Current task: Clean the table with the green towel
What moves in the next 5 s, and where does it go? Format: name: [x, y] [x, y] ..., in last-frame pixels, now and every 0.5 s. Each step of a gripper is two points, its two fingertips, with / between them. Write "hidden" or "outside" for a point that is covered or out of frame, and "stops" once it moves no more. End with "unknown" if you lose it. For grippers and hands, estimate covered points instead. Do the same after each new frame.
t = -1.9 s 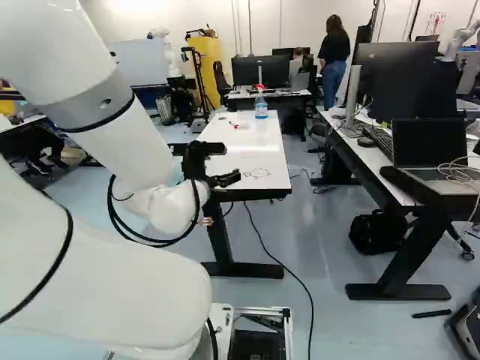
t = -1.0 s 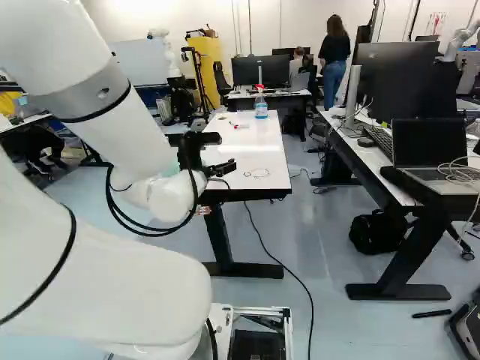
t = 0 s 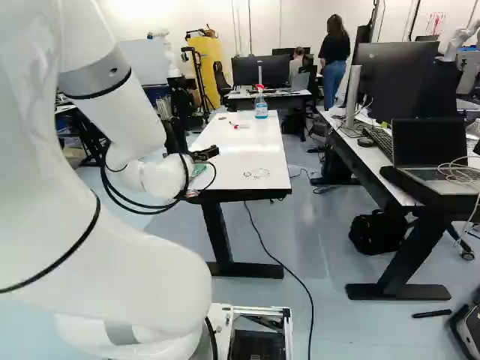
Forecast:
green towel: [184, 173] [184, 173] [184, 173] [184, 173] [184, 173] [184, 173] [184, 173] [183, 172] [184, 168] [189, 158] [198, 148]
robot's right gripper: [183, 152]/[216, 149] [175, 152]/[206, 148] [169, 156]/[200, 151] [168, 162]/[197, 157] [170, 169]/[199, 165] [169, 175]/[199, 171] [173, 175]/[196, 172] [183, 174]/[187, 173] [182, 168]/[186, 167] [185, 156]/[189, 156] [194, 144]/[198, 144]

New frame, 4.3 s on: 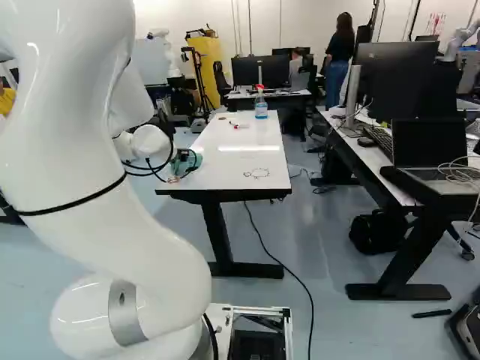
green towel: [185, 162] [194, 152] [203, 142] [213, 136] [220, 132] [228, 131] [234, 134] [239, 140] [241, 145] [241, 147] [241, 149]
robot's right gripper: [183, 161]/[187, 160] [191, 149]/[195, 149] [201, 140]/[205, 140] [212, 135]/[216, 135] [217, 130]/[221, 130] [227, 129]/[231, 129] [231, 133]/[234, 133] [237, 138]/[240, 139] [239, 144]/[243, 144] [239, 144]/[243, 145] [239, 148]/[242, 148]

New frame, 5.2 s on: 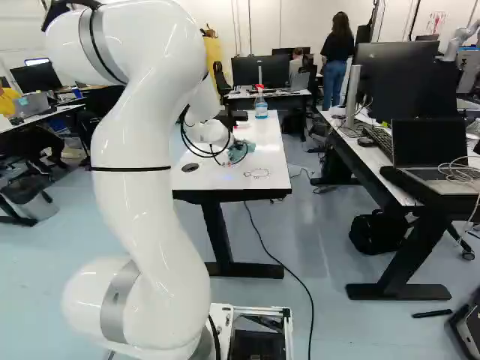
green towel: [241, 150] [240, 151] [240, 151] [241, 150] [250, 148] [257, 149] [259, 152] [255, 153] [249, 151] [245, 149] [252, 147]
robot's right gripper: [239, 149]/[242, 149] [239, 151]/[242, 152] [239, 152]/[242, 152] [240, 150]/[243, 150] [248, 148]/[252, 148] [257, 149]/[261, 149] [259, 152]/[262, 153] [252, 155]/[256, 156] [243, 154]/[247, 154] [243, 150]/[247, 150] [251, 147]/[254, 148]

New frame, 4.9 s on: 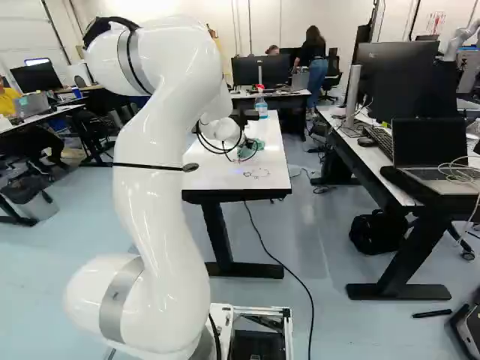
green towel: [251, 147] [258, 148] [261, 150] [256, 153] [248, 153] [244, 153] [239, 155] [232, 157] [226, 157] [225, 154] [226, 143]
robot's right gripper: [249, 148]/[252, 148] [258, 147]/[261, 148] [260, 151]/[263, 151] [254, 155]/[258, 155] [245, 155]/[248, 155] [242, 152]/[245, 152] [237, 156]/[240, 156] [225, 158]/[229, 158] [222, 157]/[226, 157] [221, 153]/[224, 153] [222, 142]/[226, 142]

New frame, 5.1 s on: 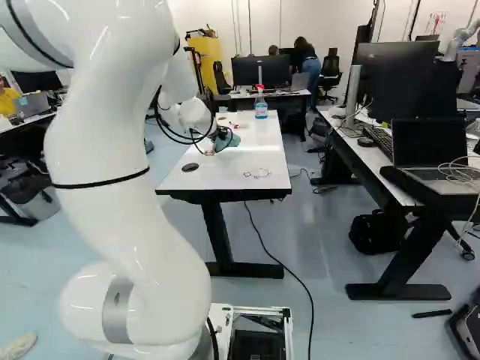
green towel: [227, 141] [231, 134] [234, 135] [235, 141] [235, 145] [235, 146] [235, 146] [236, 146] [240, 145] [247, 145] [255, 146]
robot's right gripper: [223, 140]/[226, 141] [228, 134]/[231, 134] [231, 133]/[234, 133] [233, 140]/[236, 140] [233, 145]/[237, 145] [233, 147]/[236, 147] [233, 148]/[236, 148] [233, 148]/[236, 148] [238, 145]/[241, 145] [246, 144]/[249, 145] [254, 146]/[257, 147]

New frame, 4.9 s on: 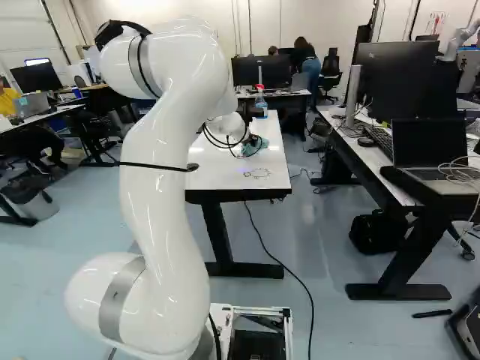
green towel: [255, 146] [254, 148] [246, 148] [240, 147] [246, 146] [253, 147] [252, 148] [245, 148] [238, 149] [236, 152] [234, 153]
robot's right gripper: [253, 146]/[256, 146] [252, 149]/[255, 149] [243, 150]/[246, 150] [237, 147]/[241, 148] [244, 146]/[247, 146] [253, 146]/[256, 146] [252, 149]/[255, 149] [243, 150]/[246, 150] [235, 150]/[238, 150] [235, 151]/[238, 151] [228, 157]/[232, 157]

